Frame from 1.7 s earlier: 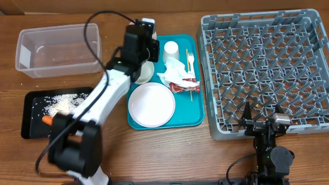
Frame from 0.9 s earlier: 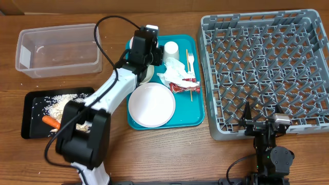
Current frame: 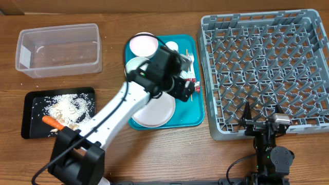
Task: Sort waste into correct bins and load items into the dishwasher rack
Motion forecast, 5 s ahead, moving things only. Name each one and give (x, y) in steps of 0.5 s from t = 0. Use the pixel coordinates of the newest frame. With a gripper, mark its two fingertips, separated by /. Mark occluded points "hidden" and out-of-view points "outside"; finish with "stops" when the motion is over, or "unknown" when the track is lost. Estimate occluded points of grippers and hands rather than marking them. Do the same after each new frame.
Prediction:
red wrapper: (185, 86) (185, 86) (185, 86) (185, 86) hidden (143, 38) (89, 42) (92, 48) stops
small white tissue: (179, 81) (181, 81) (182, 80) (184, 78) (181, 62) (174, 41) hidden (77, 58) stops
large crumpled white napkin: (176, 75) (176, 75) (176, 75) (176, 75) (176, 75) (176, 75) (176, 75) (177, 74) (177, 74) (178, 74) (166, 67)
robot's left gripper: (173, 78)/(193, 89) (173, 77)/(184, 97) (178, 76)/(184, 96) (180, 80)/(182, 85) (185, 73)/(185, 73) (136, 37)/(136, 37) (61, 44)/(88, 41) (128, 42)/(146, 46) (165, 67)/(185, 80) (172, 75)/(185, 91) (176, 80)/(182, 89)

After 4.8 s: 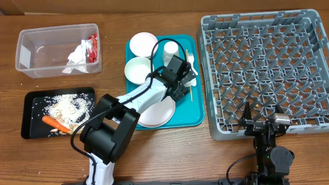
large crumpled white napkin: (178, 73) (148, 56) (118, 39) (87, 22) (80, 36) (72, 51) (70, 53) stops
robot's left gripper: (172, 77)/(183, 91) (180, 85)/(180, 85) (188, 44)/(188, 44) (77, 18)/(77, 18) (38, 53)/(62, 41) (74, 71)/(90, 54) (40, 99)/(50, 74) (38, 100)/(49, 75) stops
robot's right gripper: (247, 102)/(275, 105) (247, 102)/(276, 105) (247, 102)/(275, 105) (247, 102)/(275, 105) (247, 102)/(276, 105) (247, 102)/(275, 105) (248, 101)/(277, 103) (209, 140)/(229, 113) (228, 106)/(254, 83) (194, 49)/(205, 29) (151, 86)/(171, 74)

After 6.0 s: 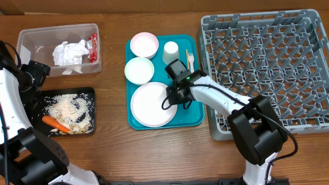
pale pink plate: (154, 104) (205, 60) (264, 25) (271, 24) (267, 28) (261, 28) (254, 28) (271, 33) (287, 35) (283, 36) (286, 36)
robot's right gripper: (176, 99)/(176, 99) (204, 69)/(204, 69) (298, 27)/(298, 27) (300, 30)/(301, 30) (291, 31)/(291, 31) (291, 32)/(291, 32) (282, 33)/(282, 33) (276, 41)/(294, 41) (272, 32)/(301, 36) (287, 36)/(287, 36) (266, 49)/(266, 49)

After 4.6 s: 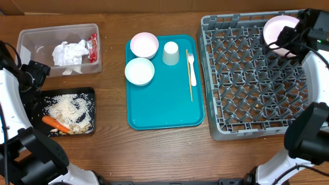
pale pink plate: (283, 36) (287, 36) (281, 37) (276, 38) stops
white cup: (171, 53) (171, 53) (171, 53) (171, 53) (171, 53) (171, 53) (173, 54) (232, 30) (252, 49) (247, 54) (246, 54)
robot's right gripper: (283, 36)/(283, 37) (266, 49)/(266, 49) (259, 55)/(259, 55) (223, 19)/(242, 25) (156, 52)/(178, 49) (162, 48)/(184, 46) (168, 52)/(181, 51) (227, 22)/(244, 26) (250, 35)/(273, 45) (247, 36)/(266, 44) (161, 52)/(181, 54)

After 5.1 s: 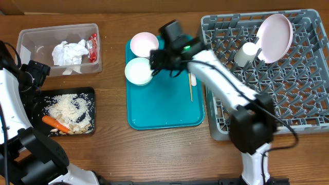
white bowl: (139, 71) hidden (139, 71) (145, 75) hidden hidden hidden (260, 58) (252, 64) (262, 69) (269, 78)
robot's right gripper: (150, 64)/(169, 65) (125, 83)/(140, 73) (132, 89)/(145, 79) (142, 91)/(147, 87) (142, 89)/(146, 86) (145, 89)/(145, 89) (158, 74)/(158, 74) (257, 51)/(257, 51) (257, 60)/(257, 60) (270, 63)/(270, 64) (287, 77)/(289, 81)

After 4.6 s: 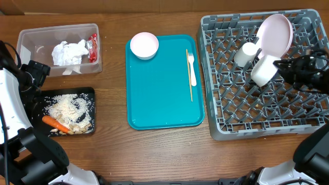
white bowl: (265, 70) (270, 80) (272, 82) stops
white plastic fork: (192, 69) (192, 69) (192, 69) (192, 69) (190, 69) (187, 71) (194, 61) (211, 42) (212, 55) (212, 55) hidden
robot's right gripper: (274, 64)/(274, 66) (291, 79)/(292, 83) (234, 55)/(245, 62) (183, 68)/(196, 69) (184, 72)/(194, 72) (184, 75)/(189, 75) (185, 76)/(186, 76) (217, 44)/(217, 44) (204, 46)/(224, 47) (170, 65)/(190, 61) (179, 80)/(192, 78)

